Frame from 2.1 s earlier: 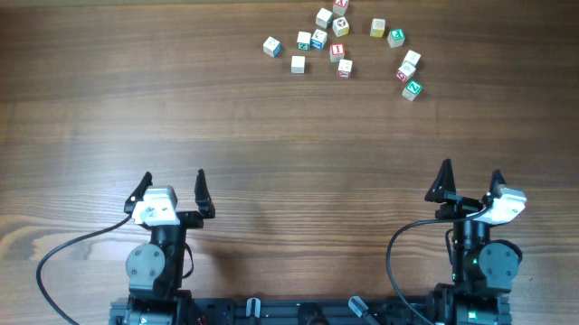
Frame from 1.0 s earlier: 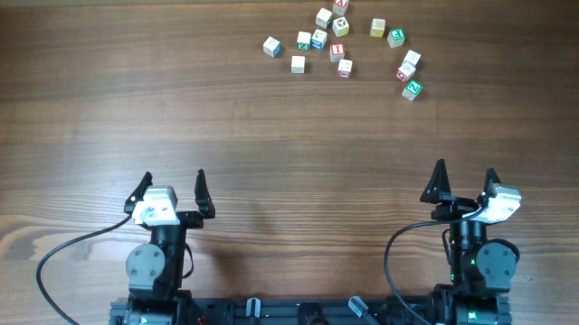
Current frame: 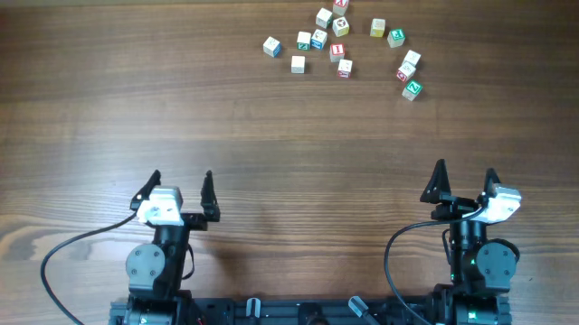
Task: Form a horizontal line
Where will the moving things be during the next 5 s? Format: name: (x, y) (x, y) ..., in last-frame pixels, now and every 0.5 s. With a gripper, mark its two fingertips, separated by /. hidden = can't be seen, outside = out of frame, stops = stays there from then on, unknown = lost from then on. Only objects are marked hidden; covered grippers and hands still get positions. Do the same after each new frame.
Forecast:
robot's left gripper: (159, 172)/(208, 174) (162, 172)/(212, 179) (168, 168)/(217, 178) (168, 127)/(218, 130) (178, 130)/(225, 129) (175, 101)/(223, 100) (233, 19)/(281, 26) outside (270, 3)/(310, 9) (242, 26)/(278, 29) (269, 49)/(285, 53)

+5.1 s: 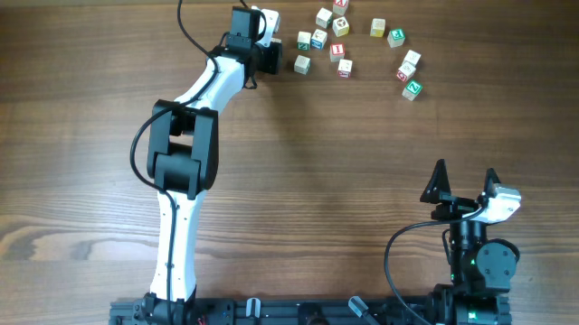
robot's left gripper: (268, 49)/(282, 53) (270, 50)/(279, 52) (276, 62)/(284, 63) (292, 124)/(300, 124) (280, 129)/(305, 127) (278, 116)/(302, 114) (281, 114)/(289, 113) (281, 118)/(288, 117) (284, 119)/(294, 119) (276, 119)/(310, 120) (229, 112)/(278, 111)

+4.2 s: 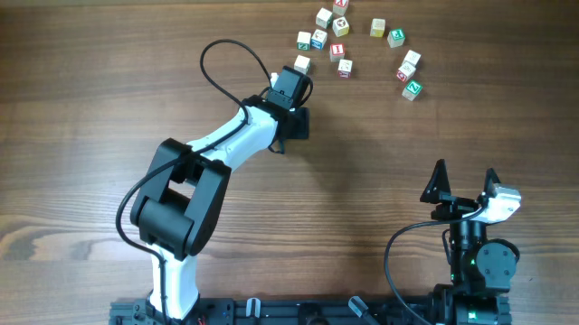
robot's left gripper: (278, 123)/(304, 124) (271, 109)/(311, 110) (179, 151)/(235, 149) (137, 190)/(198, 186) stops
robot's right gripper: (441, 161)/(488, 169) (441, 161)/(488, 169) (441, 161)/(488, 169) (441, 161)/(488, 169) (413, 168)/(426, 169) (403, 115)/(430, 129) (384, 29)/(421, 40) (327, 35)/(363, 33) (322, 49)/(347, 43) (330, 48)/(340, 46) (342, 46)/(353, 45)

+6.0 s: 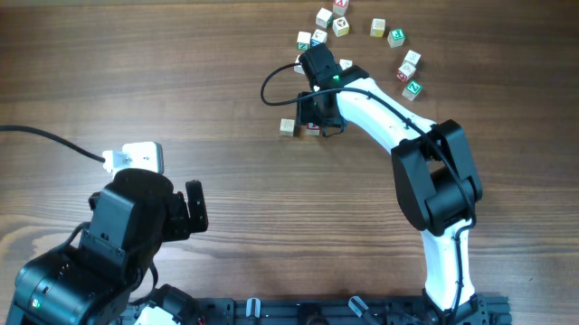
white letter block with red side: (405, 72) (405, 72) hidden hidden hidden hidden hidden hidden (344, 124) stops
robot's right gripper: (303, 116)/(328, 118) (340, 30)/(383, 39) (377, 41)/(414, 54) (394, 64)/(414, 73) (394, 67)/(404, 70) (359, 71)/(371, 73) (343, 122)/(353, 123) (326, 130)/(364, 133) (333, 114)/(368, 120) (366, 120)/(368, 120) (356, 118)/(356, 118)

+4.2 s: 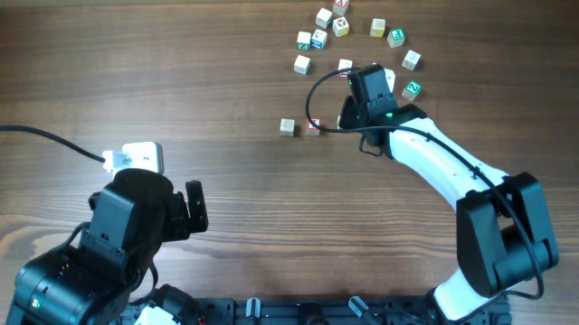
block with red letter I: (313, 126) (313, 126) (313, 126) (313, 126) (313, 126) (312, 126) (311, 127) (310, 127) (303, 127) stops
white letter block with red side: (344, 124) (344, 124) (341, 124) (335, 126) (330, 127) (327, 128) (324, 128) (322, 128) (316, 129) stops
robot's right gripper: (357, 110)/(364, 112) (371, 119)/(371, 119) (352, 120)/(352, 120) (344, 122)/(345, 122) (344, 125)/(345, 125) (336, 128)/(337, 128) (334, 124)/(335, 124) (333, 127)/(333, 127) (326, 131)/(326, 131) (324, 123)/(324, 124) (329, 122)/(329, 122)

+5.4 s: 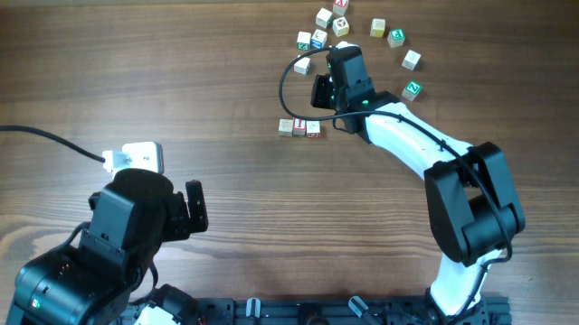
robot's right gripper: (323, 83)/(323, 83) (303, 89)/(303, 89) (292, 101)/(292, 101) (295, 108)/(295, 108) (295, 110)/(296, 110) (296, 111)/(296, 111) (312, 105)/(312, 105) (326, 121)/(326, 121) (322, 128)/(322, 129) (329, 124)/(329, 124) (322, 125)/(323, 125)

